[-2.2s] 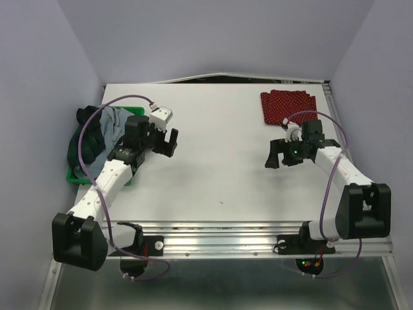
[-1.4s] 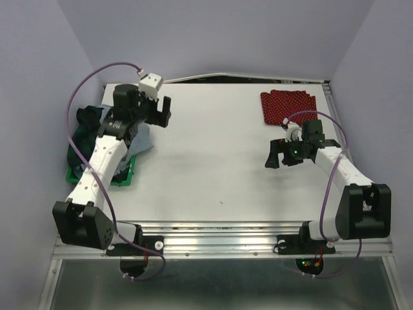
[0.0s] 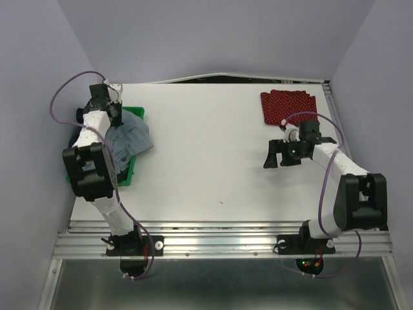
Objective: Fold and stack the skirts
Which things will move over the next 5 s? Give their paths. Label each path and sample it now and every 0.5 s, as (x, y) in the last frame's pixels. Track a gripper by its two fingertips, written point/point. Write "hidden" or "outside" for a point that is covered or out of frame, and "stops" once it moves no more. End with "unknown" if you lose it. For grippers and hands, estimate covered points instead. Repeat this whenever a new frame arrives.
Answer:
light blue denim skirt: (121, 141) (153, 110) (198, 151) (210, 154) (211, 154) (211, 154) (213, 155) (214, 153) (217, 143) (219, 129) (213, 88)
robot's left gripper: (119, 123)/(119, 123) (145, 91)/(145, 91) (206, 130)/(206, 130) (190, 119)/(202, 127) (163, 163)/(173, 164) (167, 174)/(176, 172) (170, 181)/(179, 177) (173, 175)/(173, 175) (173, 136)/(173, 136) (173, 117)/(173, 117) (171, 55)/(171, 55)
robot's right gripper: (264, 166)/(279, 165) (263, 154)/(278, 152) (263, 153)/(278, 150) (256, 159)/(267, 161) (238, 163)/(246, 165) (239, 167)/(242, 168) (239, 176)/(244, 178) (245, 174)/(245, 174) (260, 128)/(260, 128) (263, 105)/(263, 105) (256, 51)/(256, 51)

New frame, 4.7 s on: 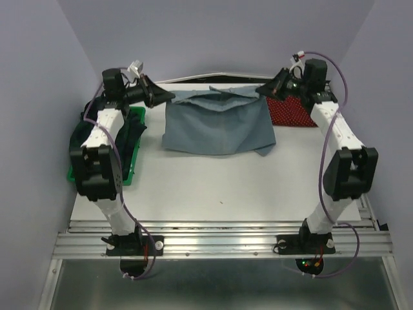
light blue denim skirt: (219, 121) (208, 66) (207, 118) (214, 128) (221, 139) (221, 139) (216, 141) (215, 143) (215, 144) (221, 154) (224, 158)
robot's left gripper: (173, 96)/(173, 96) (169, 49)/(169, 49) (175, 145)/(175, 145) (173, 166)/(174, 166) (161, 140)/(172, 151) (172, 139)/(173, 141) (194, 177)/(194, 178) (188, 128)/(189, 128) (172, 140)/(172, 140) (193, 182)/(193, 182) (194, 160)/(196, 172)
robot's right gripper: (258, 89)/(258, 89) (260, 41)/(260, 41) (249, 137)/(249, 137) (255, 164)/(255, 164) (264, 147)/(277, 146) (251, 155)/(257, 154) (255, 154)/(260, 152) (248, 148)/(255, 145) (226, 164)/(231, 160) (238, 162)/(243, 157) (263, 153)/(268, 141)

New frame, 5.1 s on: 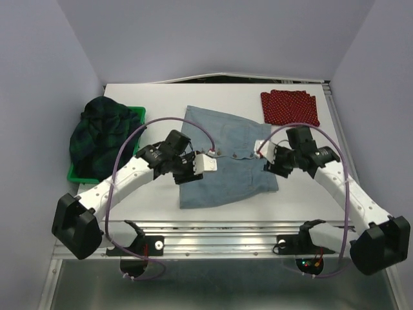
light blue denim skirt: (224, 158) (223, 157) (223, 157) (223, 157) (225, 158) (227, 159) (230, 161) (231, 163) (230, 168) stops
robot's left gripper: (190, 170)/(191, 181) (180, 200)/(179, 211) (186, 201)/(184, 211) (184, 200)/(183, 211) (189, 210)/(189, 214) (187, 206)/(187, 206) (190, 194)/(190, 194) (184, 165)/(184, 165) (190, 165)/(191, 171) (195, 181)/(195, 188) (196, 188)/(196, 188)
robot's right gripper: (271, 171)/(274, 159) (276, 199)/(276, 187) (272, 195)/(272, 188) (274, 188)/(274, 188) (277, 187)/(277, 187) (279, 188)/(279, 188) (281, 185)/(281, 185) (285, 188)/(285, 188) (278, 176)/(278, 176) (281, 186)/(281, 186) (281, 186)/(281, 186)

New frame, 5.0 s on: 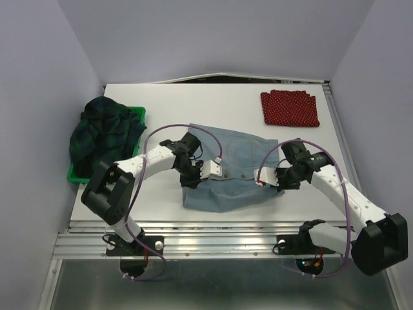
light blue denim skirt: (230, 169) (230, 165) (228, 165) (227, 168) (227, 167) (227, 166) (227, 166) (227, 166) (223, 166) (214, 166) (205, 165)
robot's left gripper: (196, 188)/(196, 188) (189, 186)/(189, 186) (183, 176)/(183, 176) (182, 176)/(182, 176) (184, 140)/(184, 140) (186, 141)/(188, 144) (177, 128)/(184, 137) (192, 157)/(196, 162) (195, 140)/(197, 142) (188, 107)/(196, 113) (188, 148)/(193, 151)
robot's right gripper: (281, 186)/(281, 186) (285, 186)/(285, 186) (289, 179)/(289, 179) (291, 182)/(291, 182) (282, 156)/(282, 156) (276, 163)/(272, 149) (273, 143)/(276, 129) (258, 145)/(262, 141) (257, 170)/(259, 169) (225, 172)/(230, 173) (229, 169)/(235, 171)

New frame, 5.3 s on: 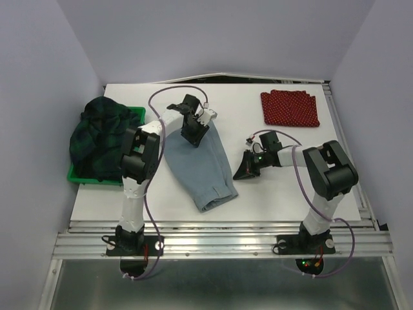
light blue denim skirt: (199, 165) (201, 160) (201, 157) (202, 156) stops
robot's left gripper: (194, 143)/(198, 147) (214, 136)/(218, 142) (206, 108)/(214, 114) (223, 129)/(230, 133) (224, 136)/(230, 140) (225, 137)/(230, 140) (228, 140)/(228, 140) (236, 137)/(236, 137) (236, 146)/(236, 146) (231, 134)/(239, 141) (202, 163)/(207, 171)
robot's right gripper: (232, 178)/(232, 178) (208, 194)/(208, 194) (232, 152)/(235, 153) (238, 141)/(238, 141) (236, 137)/(236, 137) (234, 137)/(235, 137) (234, 137)/(234, 137) (234, 137)/(234, 137) (234, 136)/(234, 137) (237, 133)/(240, 136) (242, 120)/(248, 124)

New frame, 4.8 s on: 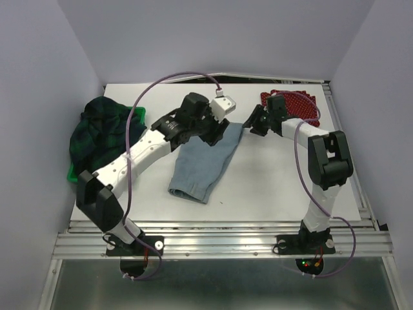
robot's left gripper: (215, 130)/(223, 138) (200, 188)/(203, 195) (202, 195)/(203, 198) (206, 192)/(206, 192) (207, 200)/(208, 201) (194, 147)/(205, 162) (189, 170)/(192, 170) (191, 170)/(195, 170) (195, 164)/(199, 183) (196, 188)/(194, 204) (200, 188)/(200, 189)
robot's right gripper: (242, 126)/(249, 131) (231, 127)/(236, 130) (228, 139)/(232, 142) (228, 139)/(232, 141) (228, 137)/(232, 139) (220, 127)/(229, 130) (208, 156)/(214, 161) (217, 149)/(223, 153) (208, 149)/(214, 151) (200, 163)/(206, 165) (200, 163)/(205, 165)

